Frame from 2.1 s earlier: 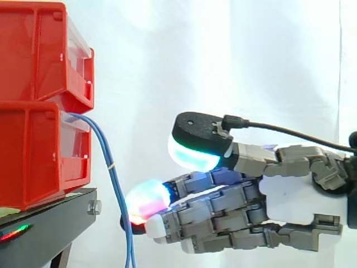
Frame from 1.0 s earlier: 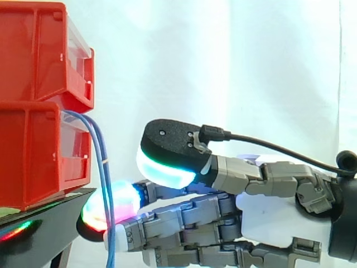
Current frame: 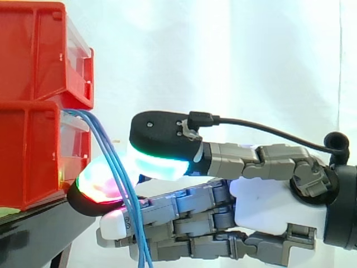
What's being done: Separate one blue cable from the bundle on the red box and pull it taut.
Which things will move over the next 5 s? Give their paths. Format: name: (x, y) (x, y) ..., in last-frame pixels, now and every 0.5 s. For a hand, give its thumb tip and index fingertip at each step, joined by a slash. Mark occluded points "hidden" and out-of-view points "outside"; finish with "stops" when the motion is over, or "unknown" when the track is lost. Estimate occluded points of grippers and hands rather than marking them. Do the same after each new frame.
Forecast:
blue cable: (123, 176) (130, 174) (137, 171) (140, 168) (140, 165) (161, 150) (194, 127) (213, 113) (214, 114) (215, 113) (211, 112)
blue cable: (116, 179) (122, 176) (128, 174) (132, 171) (132, 170) (156, 154) (190, 128) (204, 113) (203, 116) (206, 121) (193, 131)
blue cable: (120, 177) (127, 174) (134, 172) (137, 169) (137, 167) (158, 151) (190, 126) (206, 110) (207, 111) (206, 110) (202, 107)
five-fingered robot hand: (136, 160)/(96, 179) (137, 158)/(98, 174) (139, 157)/(100, 169) (136, 154)/(102, 162) (131, 150)/(101, 159) (148, 127)/(119, 138) (171, 98)/(145, 111) (181, 87)/(158, 104) (181, 87)/(160, 105) (180, 81)/(161, 105) (184, 85)/(161, 103)

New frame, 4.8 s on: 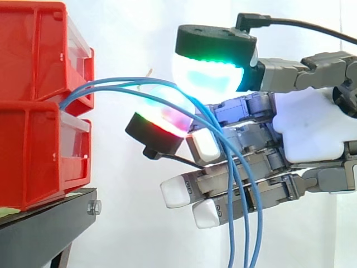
blue cable: (209, 114) (215, 108) (212, 109) (205, 111) (199, 113) (205, 111) (212, 109) (212, 114) (213, 109) (203, 107) (203, 109)
blue cable: (208, 125) (170, 141) (91, 175) (103, 176) (115, 176) (112, 175) (108, 175) (107, 175) (105, 175) stops
blue cable: (199, 108) (207, 106) (203, 107) (197, 107) (192, 108) (198, 108) (204, 107) (205, 112) (205, 108) (198, 107) (196, 108)
five-fingered robot hand: (181, 82)/(161, 106) (190, 89)/(161, 99) (183, 57)/(161, 105) (183, 71)/(160, 104) (182, 85)/(159, 103) (182, 76)/(160, 104) (182, 67)/(161, 105) (187, 93)/(169, 108) (187, 86)/(168, 104) (186, 67)/(164, 109) (182, 80)/(165, 110)

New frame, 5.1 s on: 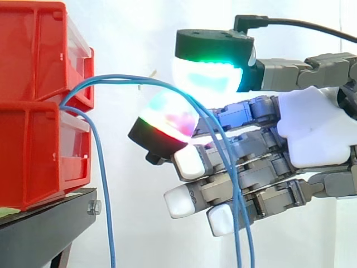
blue cable: (203, 109) (203, 110) (205, 107) (202, 103) (200, 101) (200, 102) (201, 103) (204, 104) (208, 105) (211, 106) (206, 107)
blue cable: (196, 108) (196, 108) (198, 106) (195, 103) (192, 104) (194, 104) (196, 105) (199, 106) (203, 108) (205, 109) (200, 109)
five-fingered robot hand: (181, 85)/(165, 110) (181, 82)/(163, 108) (185, 79)/(161, 105) (188, 89)/(160, 99) (184, 90)/(158, 97) (184, 76)/(159, 101) (185, 63)/(160, 105) (187, 67)/(161, 106) (191, 84)/(161, 104) (193, 96)/(162, 104) (187, 90)/(162, 105)

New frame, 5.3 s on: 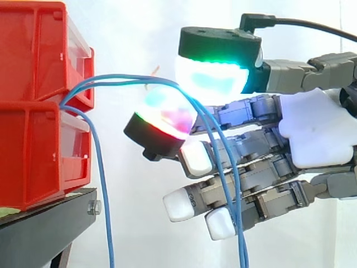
blue cable: (203, 108) (197, 104) (203, 107) (200, 108) (202, 113) (201, 113) (202, 122) (203, 131) (205, 128) (205, 126) (200, 125)
blue cable: (103, 175) (99, 175) (100, 175) (100, 175) (100, 175) (100, 175) (100, 175) (99, 175) (99, 175) (98, 175) (95, 176)
blue cable: (197, 108) (194, 104) (196, 107) (195, 106) (195, 110) (192, 110) (193, 121) (193, 131) (193, 128) (183, 129) (139, 145)
five-fingered robot hand: (184, 86)/(162, 106) (191, 94)/(163, 94) (185, 87)/(161, 107) (184, 83)/(163, 111) (186, 83)/(162, 113) (189, 83)/(161, 114) (187, 94)/(159, 117) (185, 104)/(159, 122) (188, 96)/(165, 128) (192, 91)/(171, 134) (198, 94)/(183, 142)

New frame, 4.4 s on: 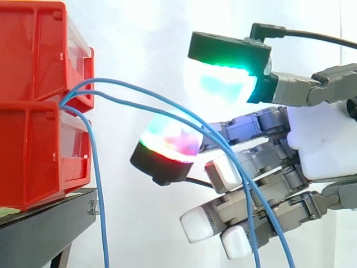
blue cable: (206, 126) (201, 125) (196, 125) (202, 126) (197, 127) (216, 136) (219, 136) (216, 133) (217, 137) (226, 131) (235, 110)
blue cable: (98, 175) (96, 176) (94, 177) (94, 177) (94, 177) (93, 177) (93, 177) (92, 177) (92, 177) (99, 175) (109, 172)
blue cable: (192, 126) (148, 142) (103, 159) (95, 164) (94, 162) (95, 164) (94, 164) (93, 164) (98, 164) (108, 165) (113, 166)
five-fingered robot hand: (191, 90)/(169, 132) (197, 93)/(181, 140) (202, 97)/(193, 148) (206, 115)/(199, 148) (201, 123)/(197, 149) (200, 123)/(196, 148) (201, 122)/(196, 146) (202, 121)/(197, 144) (213, 130)/(208, 149) (233, 130)/(229, 145) (239, 108)/(235, 122)

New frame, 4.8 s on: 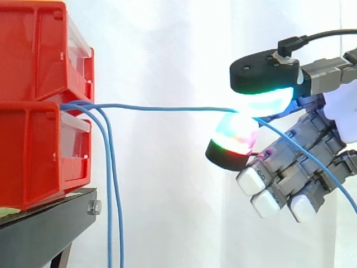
blue cable: (232, 111) (238, 110) (245, 110) (247, 109) (246, 109) (244, 109) (241, 109) stops
blue cable: (114, 166) (111, 166) (108, 166) stops
five-fingered robot hand: (240, 109)/(236, 124) (238, 106)/(233, 120) (236, 103)/(231, 117) (236, 102)/(230, 115) (237, 103)/(229, 116) (238, 105)/(228, 117) (238, 107)/(228, 118) (238, 107)/(228, 119) stops

